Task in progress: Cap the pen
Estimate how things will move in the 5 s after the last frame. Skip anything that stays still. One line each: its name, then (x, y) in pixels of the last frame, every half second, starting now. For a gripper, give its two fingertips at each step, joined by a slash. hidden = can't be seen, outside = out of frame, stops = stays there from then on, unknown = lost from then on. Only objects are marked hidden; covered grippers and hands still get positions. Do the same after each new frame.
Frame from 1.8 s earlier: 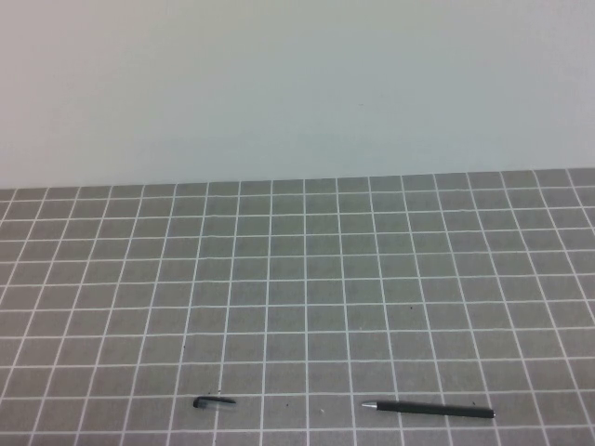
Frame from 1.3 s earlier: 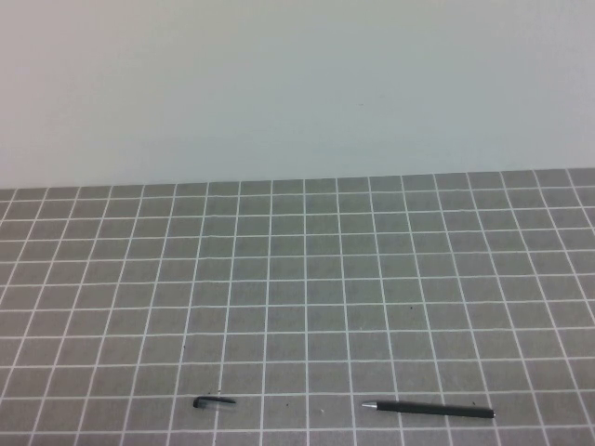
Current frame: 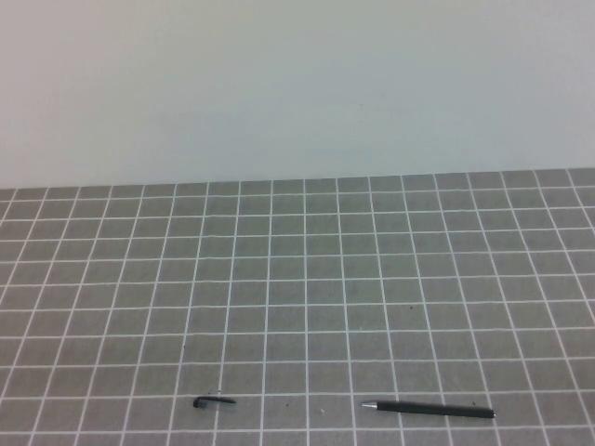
black pen: (429, 409) (429, 409) (429, 409) (429, 409) (429, 409) (429, 409) (429, 409) (432, 404) (437, 397) (437, 390) (425, 386)
left gripper: outside outside outside outside outside outside outside outside outside (80, 335)/(71, 392) (136, 319)/(125, 363)
right gripper: outside outside outside outside (537, 409)/(584, 442) (503, 419)/(535, 444) (476, 407)/(487, 437) (474, 401)/(480, 425) (479, 395)/(484, 413) (479, 390)/(482, 402) (466, 388)/(468, 400)

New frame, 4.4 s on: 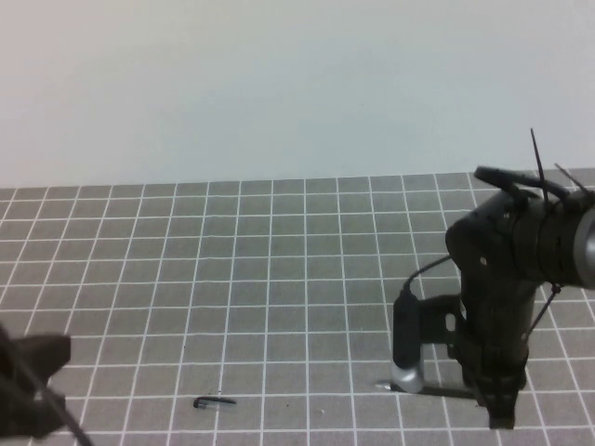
black pen: (441, 392) (425, 385) (425, 387) (426, 385) (426, 385) (429, 389) (408, 397) (344, 408) (279, 444) (253, 444) (242, 444)
pen cap with black clip: (214, 402) (214, 402) (214, 402) (214, 402) (214, 402) (215, 392) hidden (159, 358) (139, 403) (144, 401) (149, 400)
left gripper: (69, 344)/(63, 405) (125, 314)/(109, 357) (174, 342)/(178, 386) (196, 382)/(197, 410) (203, 398)/(202, 414) (206, 388)/(205, 401) (186, 328)/(184, 339) (150, 350)/(148, 363) (132, 390)/(129, 409) (136, 386)/(133, 407) (141, 384)/(138, 405)
right gripper: (483, 391)/(486, 403) (466, 387)/(468, 399) (465, 390)/(467, 402) (464, 389)/(466, 401) (463, 388)/(465, 400) (466, 394)/(467, 406) (448, 409)/(445, 421) (388, 425)/(383, 435) (341, 444)/(335, 444) (313, 444)/(306, 444) (305, 444)/(298, 444)

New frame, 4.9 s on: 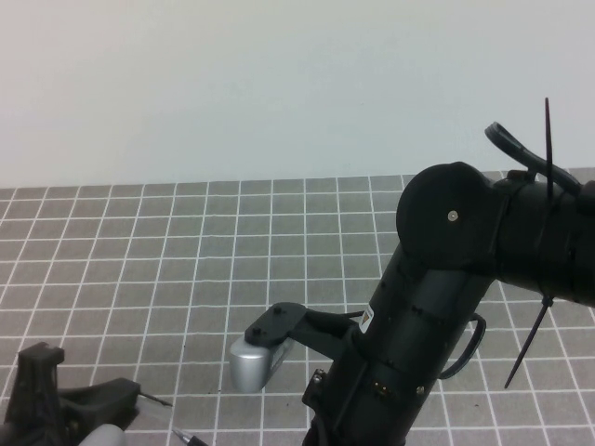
black pen: (240, 444) (251, 444) (263, 444) (263, 444) (258, 444) (256, 444) hidden hidden hidden hidden (245, 444)
pen cap with black clip: (147, 401) (156, 393) (165, 384) (164, 427) (164, 430) (156, 403) (165, 429) (176, 441) hidden hidden (196, 434)
left gripper: (139, 386)/(137, 407) (146, 376)/(145, 397) (152, 366)/(153, 387) (153, 406)/(152, 430) (155, 409)/(153, 433) (145, 384)/(146, 408) (156, 410)/(155, 433) (168, 423)/(165, 444) (174, 435)/(171, 444) (182, 444)/(178, 444) (167, 394)/(177, 424)
right gripper: (303, 444)/(296, 444) (314, 444)/(306, 444) (324, 444)/(317, 444) (324, 444)/(317, 444) (321, 444)/(314, 444) (319, 444)/(312, 444) (319, 444)/(311, 444) (323, 444)/(316, 444) (325, 444)/(318, 444) (319, 444)/(311, 444) (306, 444)/(299, 444)

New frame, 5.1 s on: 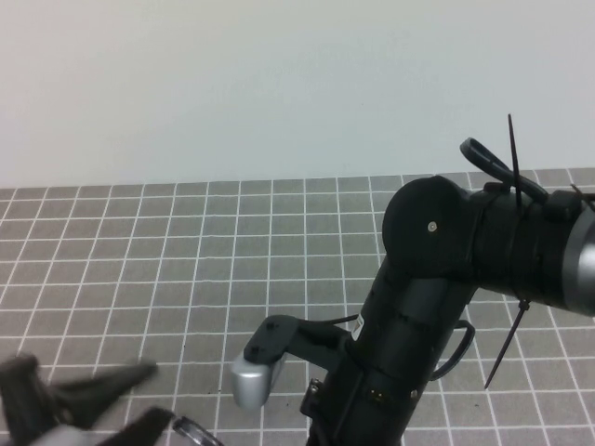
black pen: (245, 444) (307, 291) (370, 325) (387, 345) (390, 349) stops
pen cap with black clip: (196, 434) (295, 238) (363, 280) (375, 302) (379, 308) stops
left gripper: (156, 368)/(173, 413) (52, 321)/(70, 334) (59, 321)/(71, 326) (79, 325)/(91, 332) (82, 326)/(94, 333) (95, 329)/(106, 337) (103, 332)/(114, 339) (106, 333)/(117, 340) (104, 332)/(116, 339) outside outside
right gripper: (305, 444)/(297, 444) (318, 324)/(310, 327) (380, 355)/(371, 357) (401, 368)/(387, 371) (415, 354)/(381, 356) outside outside outside outside outside outside

